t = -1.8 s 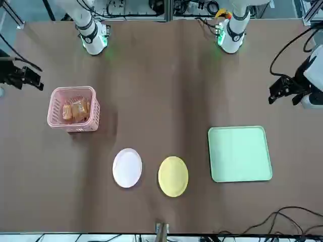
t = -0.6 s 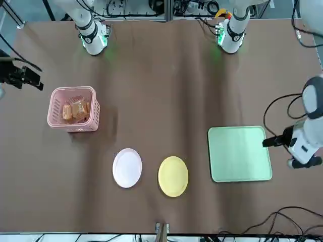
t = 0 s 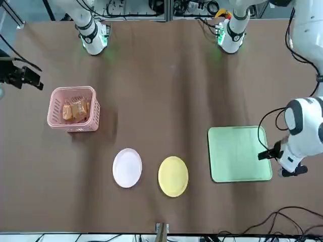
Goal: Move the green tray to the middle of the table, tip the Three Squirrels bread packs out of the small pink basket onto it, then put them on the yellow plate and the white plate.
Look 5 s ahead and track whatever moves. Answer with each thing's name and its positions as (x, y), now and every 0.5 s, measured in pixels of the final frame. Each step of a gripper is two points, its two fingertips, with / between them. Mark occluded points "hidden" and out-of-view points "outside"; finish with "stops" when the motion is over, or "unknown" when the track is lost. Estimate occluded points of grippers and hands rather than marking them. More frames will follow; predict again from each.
green tray: (240, 154) (240, 154) (240, 154) (240, 154) (238, 155) (222, 141) (201, 122) (179, 107) (149, 106) (148, 108) (148, 108)
left gripper: (43, 85)/(42, 90) (43, 85)/(42, 90) (43, 85)/(42, 90) (43, 85)/(42, 90) (43, 85)/(42, 90) (43, 84)/(42, 90) (43, 84)/(42, 90) (43, 84)/(42, 89) (46, 83)/(45, 89) (61, 92)/(60, 98) (81, 100)/(81, 107)
right gripper: (258, 160)/(258, 154) (253, 163)/(252, 158) (258, 160)/(258, 155) (262, 156)/(262, 151) (264, 153)/(263, 150) (247, 138)/(247, 135) (226, 120)/(225, 117) (203, 105)/(202, 102) (171, 101)/(171, 98) (172, 110)/(170, 105) (200, 141)/(199, 134)

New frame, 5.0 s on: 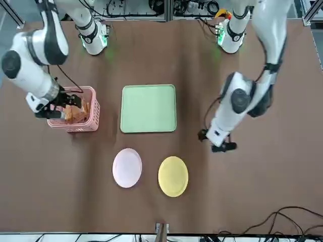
pink basket: (74, 109) (74, 109) (74, 109) (74, 109) (74, 109) (74, 109) (73, 111) (72, 112) (79, 110) (93, 107) (121, 106)
wrapped bread pack: (79, 110) (79, 110) (79, 110) (79, 110) (79, 110) (79, 110) (78, 112) (76, 114) (82, 112) (93, 108) (119, 106)
wrapped bread pack: (67, 112) (67, 112) (67, 112) (67, 112) (67, 112) (67, 112) (67, 115) (66, 118) (73, 116) (85, 113) (112, 111)
left gripper: (81, 100)/(81, 107) (93, 98)/(92, 106) (96, 99)/(96, 107) (99, 99)/(99, 107) (100, 100)/(99, 107) (99, 101)/(98, 107) (97, 101)/(96, 106) (95, 101)/(94, 105) (101, 94)/(99, 98) (111, 86)/(109, 91) (137, 87)/(134, 91)
right gripper: (200, 141)/(199, 134) (241, 152)/(239, 142) (249, 145)/(248, 135) (257, 138)/(257, 127) (260, 123)/(260, 112) (263, 105)/(263, 96) (264, 112)/(263, 104) (264, 119)/(264, 111) (265, 120)/(264, 113) stops

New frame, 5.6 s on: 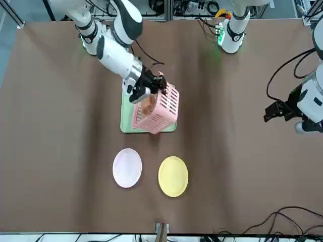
pink basket: (156, 105) (164, 99) (171, 94) (173, 94) (172, 96) (171, 95) stops
wrapped bread pack: (149, 104) (156, 100) (163, 95) (165, 97) (163, 101) (161, 100) (157, 101) (153, 102) (149, 103) stops
wrapped bread pack: (145, 108) (151, 104) (157, 101) (158, 102) (158, 106) (158, 104) hidden hidden hidden hidden hidden
left gripper: (167, 87)/(164, 91) (174, 82)/(171, 86) (181, 76)/(179, 80) (182, 78)/(180, 81) (180, 81)/(178, 85) (177, 80)/(175, 84) (174, 79)/(173, 82) (172, 78)/(171, 81) (170, 77)/(169, 80) (168, 77)/(167, 80) (168, 75)/(167, 78)

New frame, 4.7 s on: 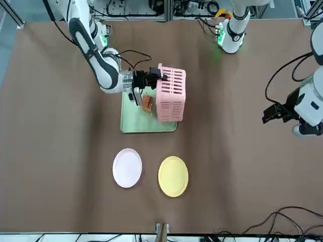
pink basket: (171, 94) (171, 92) (170, 94) (167, 98) (163, 98) (158, 98) (155, 97) (153, 96) (149, 96) stops
wrapped bread pack: (147, 103) (147, 103) (145, 104) (143, 105) (140, 105) (138, 106) hidden hidden hidden hidden (131, 107)
left gripper: (168, 77)/(167, 80) (167, 75)/(166, 78) (165, 79)/(164, 82) (161, 82)/(160, 85) (155, 83)/(154, 86) (148, 83)/(148, 86) (143, 83)/(143, 86) (140, 83)/(140, 86) (136, 83)/(136, 86) (134, 82)/(134, 85) (137, 82)/(137, 85)
right gripper: (263, 124)/(263, 117) (263, 124)/(262, 117) (260, 124)/(260, 117) (257, 126)/(257, 119) stops

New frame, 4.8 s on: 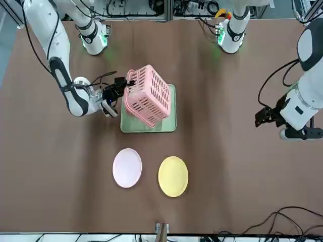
pink basket: (147, 96) (152, 96) (156, 97) (162, 94) (164, 92) (167, 93) (167, 93) (163, 97) (146, 104) (115, 116) (82, 122)
left gripper: (135, 82)/(135, 85) (140, 82)/(140, 85) (143, 82)/(143, 85) (150, 78)/(150, 81) (151, 76)/(151, 79) (153, 77)/(153, 80) (152, 78)/(152, 81) (149, 79)/(149, 82) (137, 86)/(136, 89) (111, 99)/(110, 102) (82, 106)/(81, 109)
right gripper: (256, 127)/(255, 120) (256, 127)/(255, 120) (258, 128)/(257, 120) (258, 128)/(257, 120) (259, 128)/(257, 120) (259, 128)/(258, 120) (258, 128)/(257, 120) (252, 131)/(251, 123) (233, 137)/(232, 129) (215, 138)/(213, 130) (187, 135)/(186, 127)

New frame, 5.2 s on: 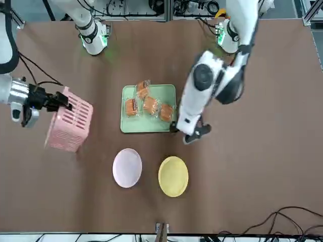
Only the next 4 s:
pink basket: (70, 121) (53, 115) (54, 113) (59, 111) (57, 109) (55, 114) stops
left gripper: (72, 106)/(70, 109) (66, 103)/(64, 107) (72, 104)/(70, 108) (79, 105)/(77, 108) (79, 102)/(77, 106) (78, 107)/(76, 110) (80, 108)/(77, 112) (73, 112)/(71, 118) (50, 106)/(49, 112)
right gripper: (173, 133)/(171, 125) (157, 133)/(155, 126) (150, 125)/(147, 118) (146, 119)/(144, 112) (145, 116)/(145, 107) (146, 113)/(150, 105) stops

